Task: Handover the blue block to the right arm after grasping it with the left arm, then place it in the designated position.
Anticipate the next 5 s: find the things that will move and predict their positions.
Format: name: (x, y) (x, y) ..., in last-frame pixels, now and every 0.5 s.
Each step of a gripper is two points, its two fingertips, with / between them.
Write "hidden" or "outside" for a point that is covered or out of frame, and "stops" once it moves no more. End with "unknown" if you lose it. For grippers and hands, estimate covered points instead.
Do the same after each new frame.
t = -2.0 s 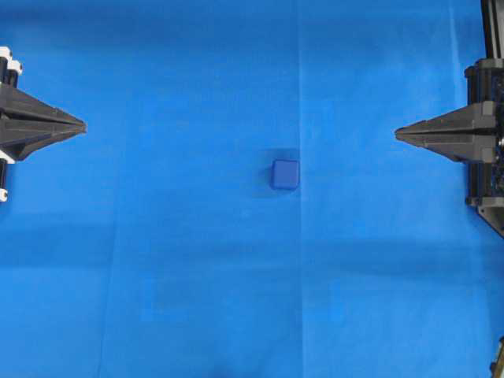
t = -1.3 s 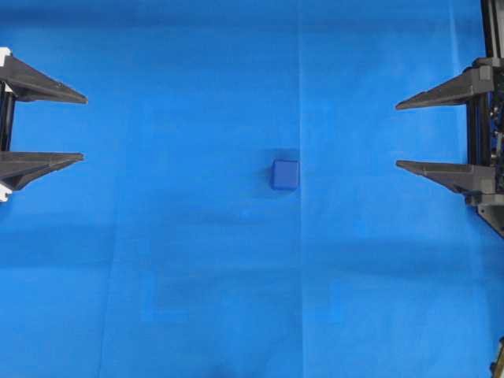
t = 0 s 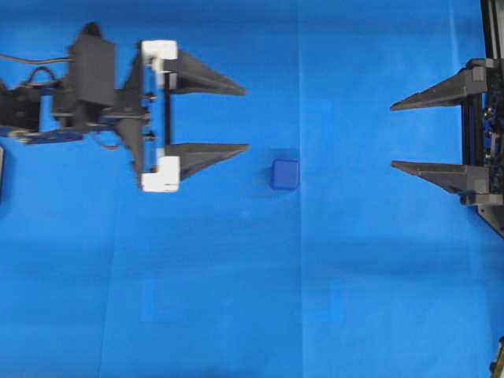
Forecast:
robot's left gripper: (245, 84)/(247, 153) (316, 85)/(320, 153) (318, 95)/(323, 159) (308, 119)/(310, 179) (311, 122)/(312, 182) (311, 122)/(313, 182) (309, 124)/(311, 184) (302, 138)/(305, 192) (296, 150)/(299, 200) (291, 152)/(294, 199) (293, 164)/(294, 193)
robot's right gripper: (401, 172)/(396, 100) (401, 171)/(396, 100) (399, 172)/(394, 101) (399, 172)/(393, 101) (398, 172)/(392, 102) (397, 173)/(392, 102) (397, 173)/(391, 102) (393, 174)/(388, 104) (392, 173)/(387, 104) stops

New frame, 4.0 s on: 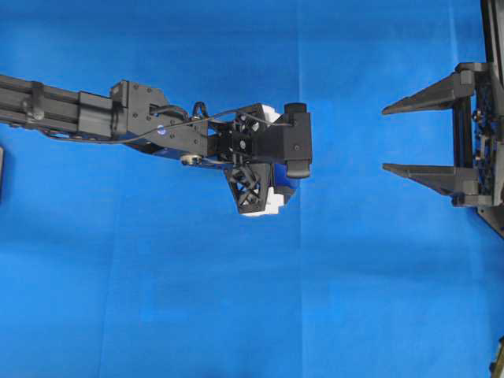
blue block: (285, 175) (285, 175) (285, 175) (285, 173) (286, 166) (283, 157) (280, 149) (278, 143) (273, 140) (259, 132) (242, 125)
robot's left gripper: (296, 150)/(299, 200) (291, 152)/(294, 199) (293, 164)/(294, 194) (293, 165)/(294, 192) (296, 154)/(297, 184) (294, 137)/(295, 171) (294, 132)/(295, 167) (293, 133)/(294, 168) (294, 132)/(295, 168) (289, 126)/(290, 162) (256, 110)/(256, 150)

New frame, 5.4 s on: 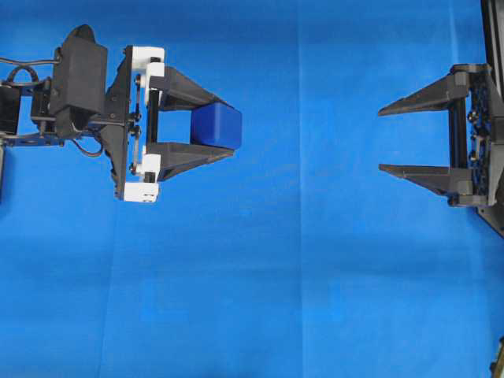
robot's right gripper: (387, 174)/(382, 106) (387, 174)/(383, 106) (388, 176)/(385, 102) (393, 173)/(397, 106) (390, 170)/(397, 126) (389, 174)/(397, 146) (390, 174)/(398, 146) (390, 174)/(398, 145) (390, 175)/(398, 146) (361, 173)/(363, 143) (296, 165)/(285, 134)

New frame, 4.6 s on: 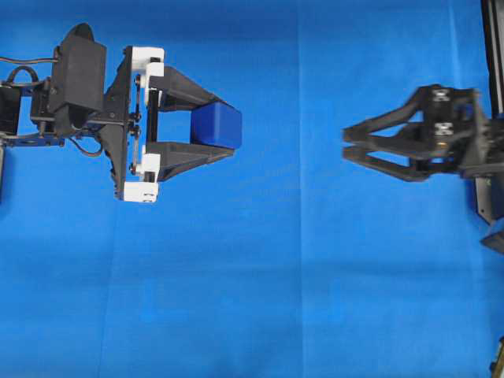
blue block: (216, 126) (216, 126) (216, 126) (216, 125) (217, 122) (217, 120) (220, 119) (242, 117) (292, 114) (313, 109) (315, 114)
robot's left gripper: (232, 110)/(231, 150) (232, 111)/(231, 150) (232, 111)/(231, 150) (231, 110)/(231, 150) (230, 110)/(230, 150) (230, 110)/(230, 150) (231, 95)/(230, 166) (222, 93)/(221, 164) (215, 93)/(214, 164) stops
robot's right gripper: (351, 173)/(350, 143) (284, 164)/(270, 133) (224, 158)/(200, 126) (217, 157)/(193, 126) (212, 145)/(200, 130) (213, 142)/(201, 126) (213, 139)/(202, 124) (236, 139)/(226, 124) (293, 133)/(288, 117) (304, 129)/(299, 111) (305, 139)/(303, 104)

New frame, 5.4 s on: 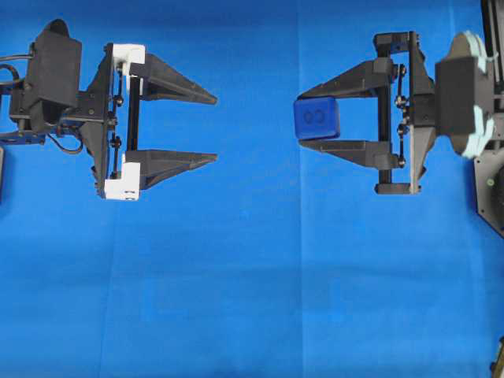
blue block: (317, 118) (318, 116) (318, 116) (323, 116) (340, 125) (347, 131) (350, 133) (350, 133) (325, 150) (290, 167) (273, 181)
robot's right gripper: (305, 139)/(304, 105) (305, 137)/(306, 103) (305, 137)/(306, 103) (308, 136)/(309, 104) (327, 144)/(331, 114) (334, 150)/(339, 121) (334, 150)/(339, 121) (334, 150)/(339, 121) (309, 171)/(311, 143) (279, 187)/(279, 163) (263, 198)/(263, 177)

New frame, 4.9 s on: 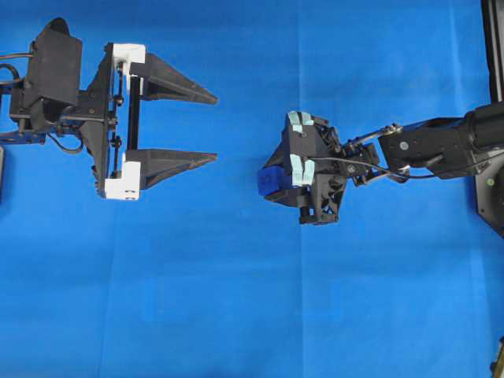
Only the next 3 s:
blue block: (272, 181) (274, 180) (261, 181) stops
robot's right gripper: (264, 200)/(263, 178) (265, 198)/(265, 177) (261, 207)/(263, 164) (260, 198)/(264, 154) (285, 162)/(293, 109) (326, 133)/(334, 73) (329, 135)/(335, 73)

